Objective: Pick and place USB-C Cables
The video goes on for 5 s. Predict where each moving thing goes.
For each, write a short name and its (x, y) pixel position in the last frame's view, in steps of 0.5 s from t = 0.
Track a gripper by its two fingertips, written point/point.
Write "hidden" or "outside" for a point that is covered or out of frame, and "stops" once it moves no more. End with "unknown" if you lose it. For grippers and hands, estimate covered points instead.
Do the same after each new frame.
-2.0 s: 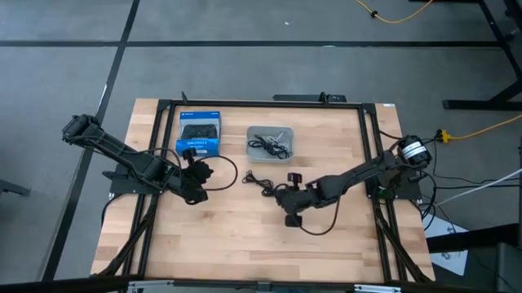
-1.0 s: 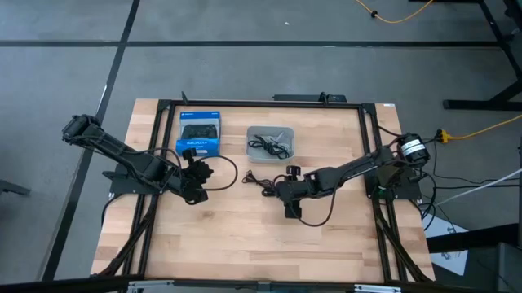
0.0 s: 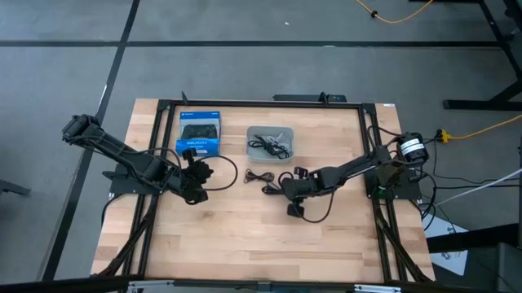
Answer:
black coiled USB-C cable: (276, 190) (271, 172) (265, 153) stops
black figure-eight USB-C cable: (259, 177) (259, 177) (259, 177) (259, 177) (259, 177) (259, 177) (260, 177) (261, 178) (263, 166) (266, 146) (265, 141)
robot's right gripper: (286, 196)/(287, 194) (283, 184)/(283, 183) (277, 151)/(278, 150) (275, 149)/(276, 142) (260, 171)/(260, 163) (259, 182)/(259, 174) (257, 183)/(257, 176) (263, 182)/(263, 177) (266, 184)/(266, 182) (272, 145)/(273, 144) (271, 143)/(272, 135)

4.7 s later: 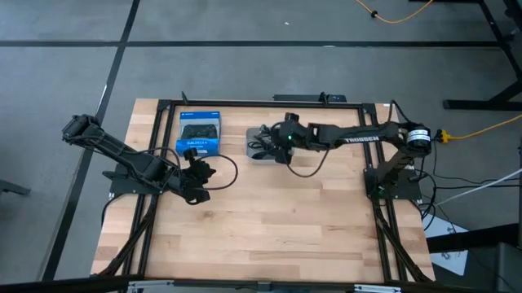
black figure-eight USB-C cable: (267, 138) (264, 144) (263, 148) stops
robot's left gripper: (216, 171)/(216, 171) (216, 171)/(216, 171) (216, 174)/(216, 174) (219, 176)/(219, 176) (224, 170)/(224, 170) (216, 167)/(216, 167) (210, 168)/(210, 168) (205, 166)/(205, 166) stops
robot's right gripper: (273, 138)/(274, 136) (271, 144)/(272, 135) (290, 165)/(292, 156) (315, 183)/(317, 173) (325, 204)/(322, 193) (324, 205)/(321, 194) (322, 201)/(320, 190) (324, 194)/(323, 183) (337, 189)/(335, 178) (336, 195)/(333, 184) (340, 204)/(335, 193)

